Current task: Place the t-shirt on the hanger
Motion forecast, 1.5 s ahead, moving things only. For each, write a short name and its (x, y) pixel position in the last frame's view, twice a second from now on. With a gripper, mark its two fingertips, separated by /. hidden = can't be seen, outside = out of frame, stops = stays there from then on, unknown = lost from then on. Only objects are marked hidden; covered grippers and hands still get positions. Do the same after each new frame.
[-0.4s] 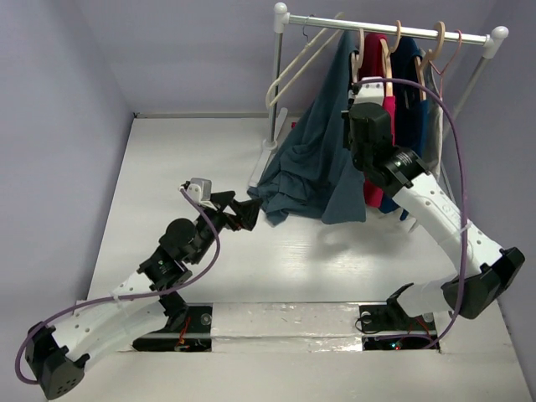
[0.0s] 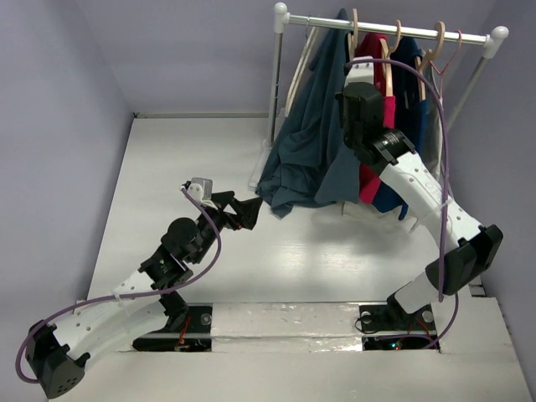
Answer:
teal t-shirt: (313, 141) (325, 138) (327, 142) (329, 146)
wooden hanger: (352, 50) (368, 47) (362, 55) (358, 60)
robot's right gripper: (356, 104)/(358, 104) (367, 102)/(369, 101) (351, 106)/(366, 106) (365, 121)/(398, 125)

